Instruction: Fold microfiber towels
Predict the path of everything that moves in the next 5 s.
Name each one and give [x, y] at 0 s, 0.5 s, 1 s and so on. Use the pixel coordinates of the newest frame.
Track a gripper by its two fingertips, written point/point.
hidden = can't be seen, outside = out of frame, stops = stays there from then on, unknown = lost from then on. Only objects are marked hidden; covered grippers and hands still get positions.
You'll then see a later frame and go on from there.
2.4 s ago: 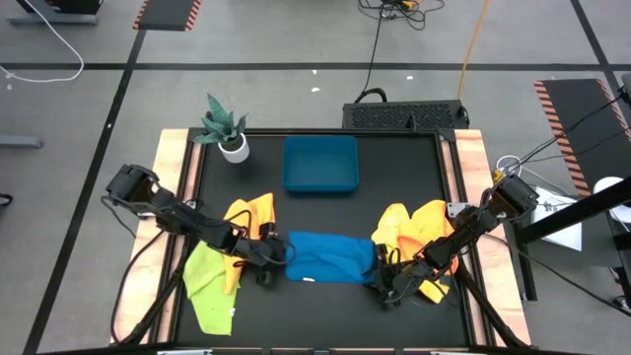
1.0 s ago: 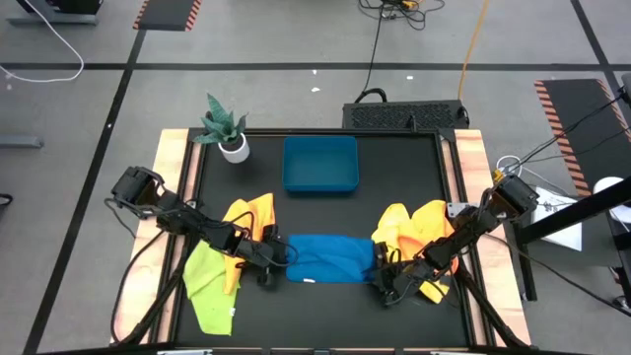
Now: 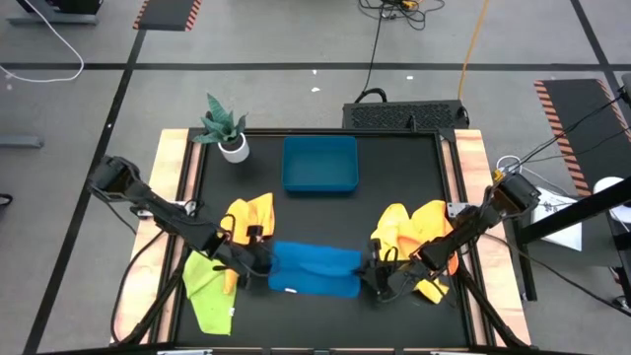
blue microfiber towel: [315, 269] [316, 266] [318, 257] [319, 259] [319, 264] [320, 265] [320, 266] stops
left gripper: [277, 260]/[276, 263] [281, 243]/[280, 246] [283, 225]/[283, 228] [284, 229]/[284, 232] [283, 247]/[282, 249] [282, 257]/[281, 260] [280, 264]/[279, 267] [284, 263]/[283, 267] [289, 262]/[287, 267] [293, 260]/[291, 267] [309, 260]/[307, 267]
right gripper: [352, 270]/[352, 273] [354, 247]/[354, 250] [362, 225]/[362, 228] [363, 235]/[363, 237] [366, 248]/[366, 251] [362, 267]/[362, 270] [360, 277]/[360, 280] [358, 273]/[358, 279] [355, 269]/[357, 277] [353, 264]/[355, 276] [354, 259]/[356, 270]

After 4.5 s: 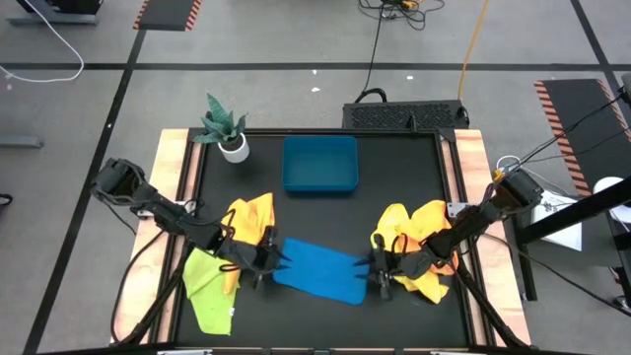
left gripper: [293, 260]/[291, 267] [309, 260]/[307, 267] [327, 260]/[324, 269] [340, 261]/[338, 273] [348, 261]/[345, 274] [353, 257]/[350, 271] [356, 251]/[351, 268] [359, 248]/[354, 266] [363, 245]/[357, 264] [365, 248]/[359, 265] [365, 252]/[359, 268]
right gripper: [353, 264]/[355, 276] [354, 259]/[356, 270] [357, 255]/[359, 266] [363, 256]/[365, 267] [364, 255]/[366, 265] [363, 259]/[365, 265] [359, 262]/[361, 265] [359, 261]/[361, 263] stops

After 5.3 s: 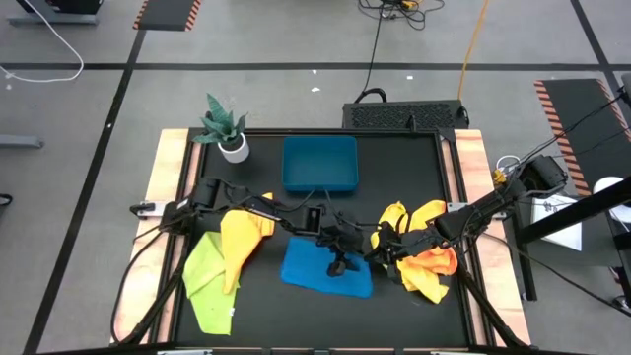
blue microfiber towel: [325, 266] [325, 266] [325, 266] [325, 266] [325, 266] [325, 266] [325, 265] [327, 265] [329, 265] [334, 255] [336, 246]
left gripper: [365, 255]/[359, 270] [366, 256]/[361, 270] [364, 257]/[359, 269] [361, 258]/[359, 263] [356, 260]/[354, 263] [355, 260]/[353, 263] [354, 260]/[352, 262] [354, 259]/[352, 262] [355, 257]/[353, 260] [360, 236]/[358, 239] [362, 225]/[360, 228]
right gripper: [363, 256]/[364, 259] [363, 256]/[364, 259] [363, 256]/[364, 259] [363, 256]/[365, 260] [364, 257]/[367, 265] [364, 262]/[365, 273] [365, 268]/[363, 282] [366, 274]/[364, 285] [367, 281]/[367, 284] [375, 259]/[375, 262] [373, 248]/[373, 251]

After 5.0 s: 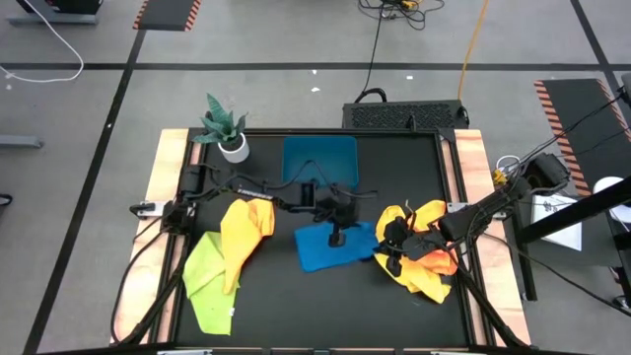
blue microfiber towel: [336, 246] [336, 254] [337, 272] [339, 295] [335, 288] [326, 268] [318, 257] [314, 259] [313, 262] stops
left gripper: [362, 225]/[360, 228] [343, 236]/[341, 239] [329, 256]/[328, 259] [322, 279]/[321, 282] [322, 274]/[322, 277] [323, 246]/[322, 249] [318, 229]/[317, 232] [306, 238]/[305, 241] [299, 252]/[298, 255] [297, 257]/[295, 262] [294, 267]/[291, 275]
right gripper: [373, 248]/[373, 251] [368, 259]/[368, 262] [367, 274]/[368, 277] [371, 290]/[372, 293] [368, 284]/[369, 287] [361, 259]/[361, 262] [350, 246]/[351, 249] [340, 254]/[341, 257] [336, 266]/[337, 269] [334, 272]/[336, 280] [332, 270]/[335, 282]

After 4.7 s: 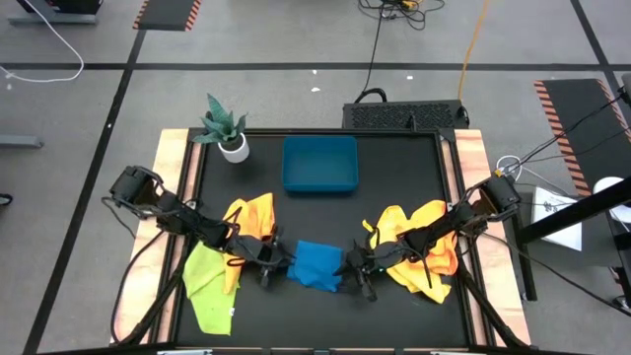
left gripper: [297, 257]/[294, 264] [293, 273]/[290, 282] [306, 281]/[301, 290] [305, 281]/[300, 292] [306, 278]/[302, 289] [306, 277]/[302, 285] [304, 277]/[301, 283] [302, 276]/[300, 280] [294, 269]/[293, 273] [298, 272]/[294, 282] [300, 266]/[296, 279]
right gripper: [333, 273]/[336, 285] [331, 267]/[334, 280] [330, 248]/[331, 259] [330, 248]/[331, 259] [330, 248]/[331, 259] [330, 248]/[331, 259] [330, 248]/[331, 259] [330, 248]/[331, 259] [330, 247]/[331, 259] [330, 244]/[331, 257] [331, 241]/[332, 256]

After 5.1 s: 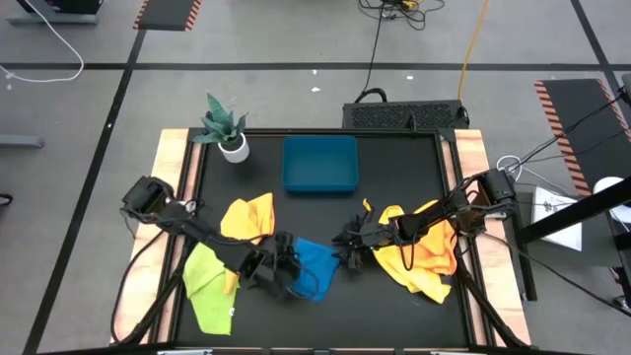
blue microfiber towel: [312, 268] [310, 269] [310, 269] [310, 269] [310, 269] [308, 270] [312, 268] [320, 243] [323, 196] [323, 178] [323, 168]
left gripper: [301, 264]/[296, 278] [294, 271]/[290, 282] [304, 252]/[298, 264] [310, 244]/[302, 250] [307, 248]/[299, 251] [304, 248]/[299, 250] [305, 245]/[302, 246] [313, 225]/[310, 226] [312, 180]/[309, 182] [311, 161]/[308, 163] [310, 149]/[308, 151]
right gripper: [331, 241]/[332, 255] [331, 241]/[332, 255] [334, 243]/[334, 256] [333, 245]/[333, 258] [328, 247]/[328, 262] [326, 251]/[324, 262] [332, 249]/[330, 254] [337, 225]/[336, 228] [341, 181]/[341, 184] [341, 164]/[341, 167] [339, 154]/[339, 157]

